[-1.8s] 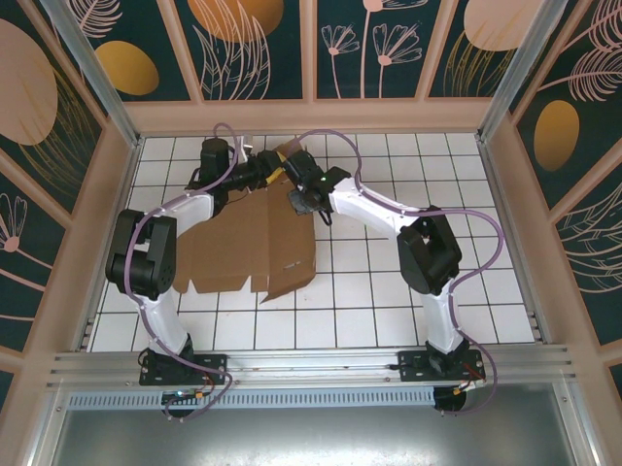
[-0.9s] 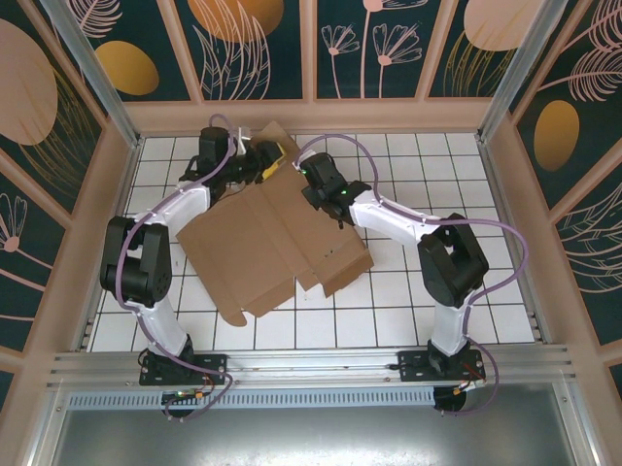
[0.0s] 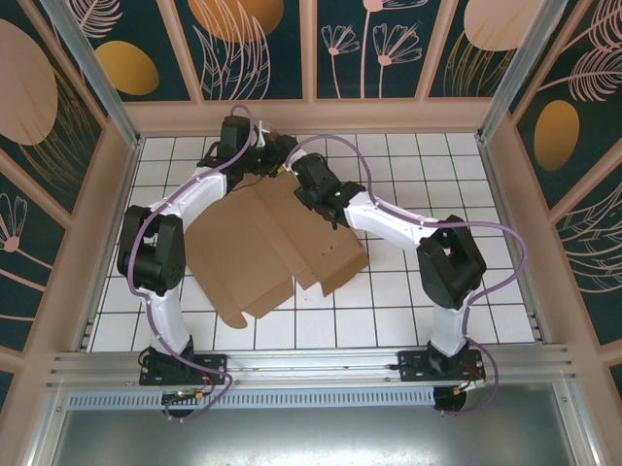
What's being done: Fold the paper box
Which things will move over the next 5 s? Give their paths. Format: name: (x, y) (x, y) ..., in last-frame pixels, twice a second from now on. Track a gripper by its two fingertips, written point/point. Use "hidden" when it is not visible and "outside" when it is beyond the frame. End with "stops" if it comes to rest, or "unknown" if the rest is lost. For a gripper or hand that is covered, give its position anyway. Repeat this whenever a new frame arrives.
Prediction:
brown cardboard box blank: (267, 230) (262, 226) (259, 226) (259, 228) (266, 226) (273, 225) (275, 224) (277, 243) (270, 248) stops
robot's left gripper: (291, 160)/(301, 149) (289, 152)/(296, 146) (287, 155)/(288, 155) (290, 159)/(290, 159) (295, 157)/(295, 157) (293, 157)/(293, 156) (295, 159)/(295, 159) (292, 169)/(294, 164) (292, 174)/(295, 169) (291, 177)/(296, 170) (293, 179)/(301, 169)
robot's right gripper: (313, 180)/(314, 179) (307, 176)/(307, 175) (302, 180)/(305, 177) (284, 200)/(308, 177) (330, 171)/(357, 166) (307, 202)/(331, 197) (302, 212)/(322, 204) (310, 206)/(323, 201) (308, 209)/(316, 204) (316, 203)/(318, 202) (312, 199)/(313, 198)

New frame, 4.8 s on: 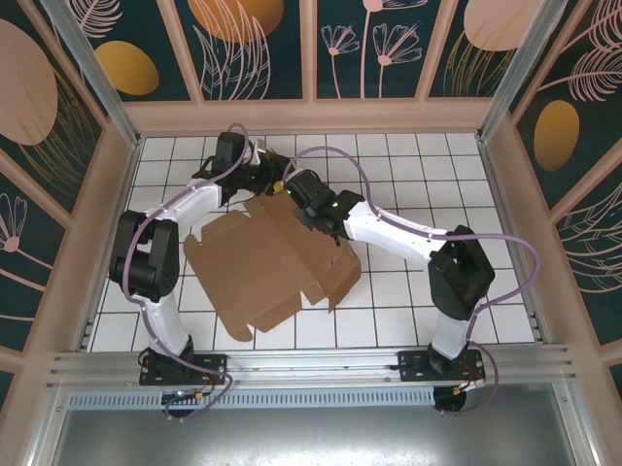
brown cardboard box blank: (271, 249) (270, 240) (269, 232) (273, 230) (284, 217) (286, 214) (285, 214) (288, 220) (279, 216) (279, 216) (277, 221)
robot's left gripper: (289, 180)/(296, 170) (295, 177)/(300, 171) (296, 172)/(296, 172) (297, 173)/(297, 173) (288, 152)/(288, 151) (283, 158)/(283, 158) (270, 167)/(271, 167) (260, 181)/(260, 180) (257, 164)/(257, 164) (250, 163)/(250, 163) (247, 173)/(247, 173)
robot's right gripper: (315, 202)/(316, 201) (312, 196)/(313, 195) (309, 196)/(315, 189) (309, 186)/(337, 168) (287, 221)/(287, 221) (285, 266)/(285, 266) (295, 257)/(296, 257) (305, 255)/(305, 255) (299, 246)/(299, 246) (286, 261)/(286, 261) (305, 267)/(305, 267)

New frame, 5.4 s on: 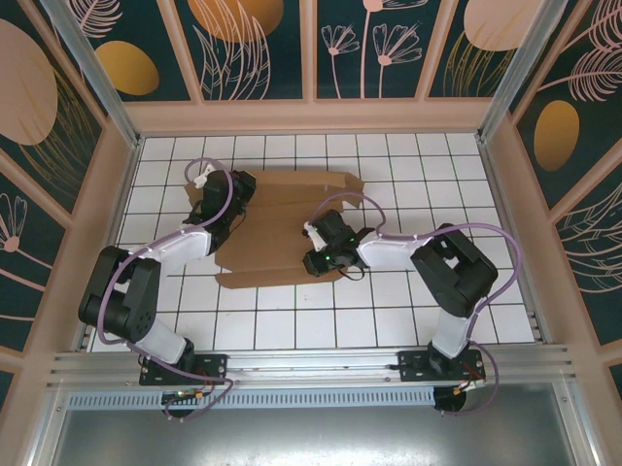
robot's right gripper: (308, 265)/(312, 264) (329, 168)/(345, 169) (322, 175)/(338, 180) (314, 179)/(328, 186) (310, 179)/(316, 184) (343, 192)/(350, 195) (332, 230)/(332, 230) (330, 219)/(341, 221) (326, 217)/(339, 220) stops

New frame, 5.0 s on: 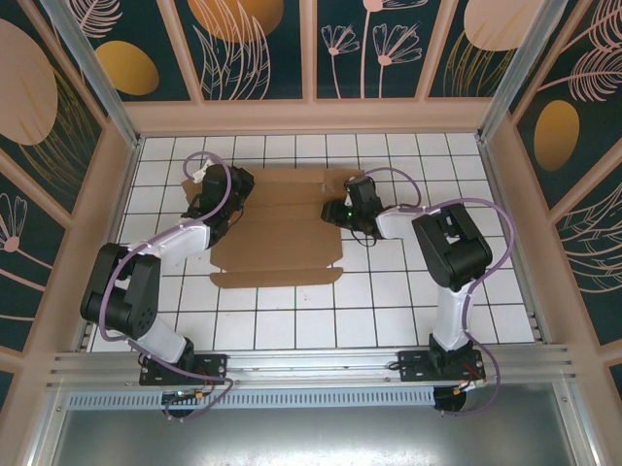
robot's right gripper: (326, 212)/(339, 216) (323, 210)/(337, 214) (316, 204)/(325, 210) (312, 201)/(320, 206) (312, 205)/(320, 207) (336, 202)/(345, 204) (356, 179)/(373, 172) (352, 201)/(352, 201) (347, 219)/(347, 219) (343, 210)/(343, 210) (325, 209)/(325, 209)

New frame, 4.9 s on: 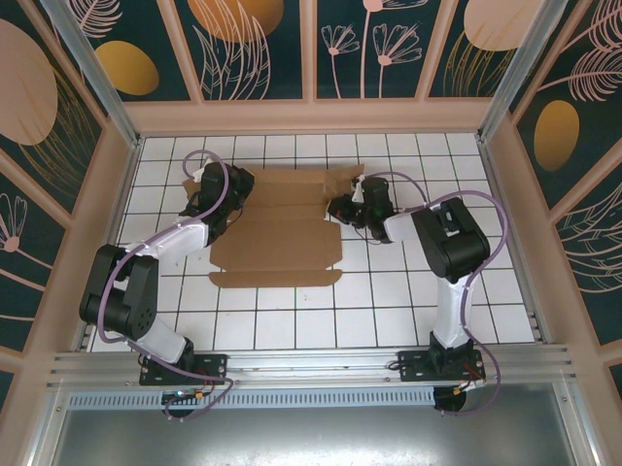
robot's right gripper: (328, 207)/(328, 207) (320, 210)/(320, 210) (318, 209)/(318, 209) (314, 208)/(314, 208) (322, 207)/(325, 209) (361, 182)/(374, 182) (356, 185)/(372, 172) (351, 187)/(351, 186) (345, 192)/(348, 193) (346, 187)/(357, 190) (379, 165)/(385, 165)

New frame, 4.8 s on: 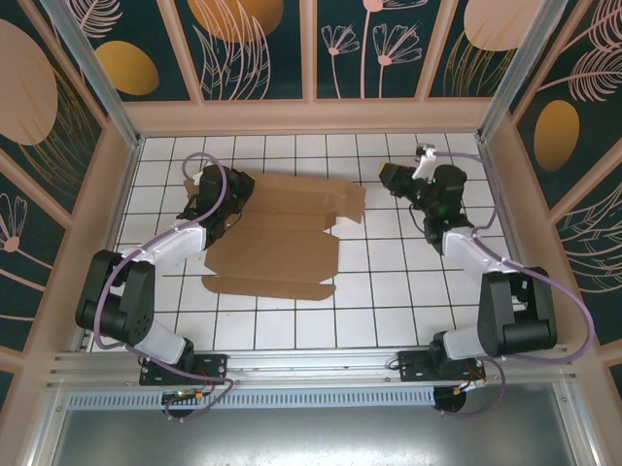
robot's right gripper: (381, 165)/(387, 166) (350, 179)/(350, 179) (336, 191)/(337, 191) (325, 194)/(325, 194) (330, 198)/(330, 198) (386, 171)/(386, 171) (353, 200)/(357, 197) (342, 208)/(346, 203) (355, 202)/(359, 197) (373, 179)/(377, 175) (347, 207)/(353, 199)

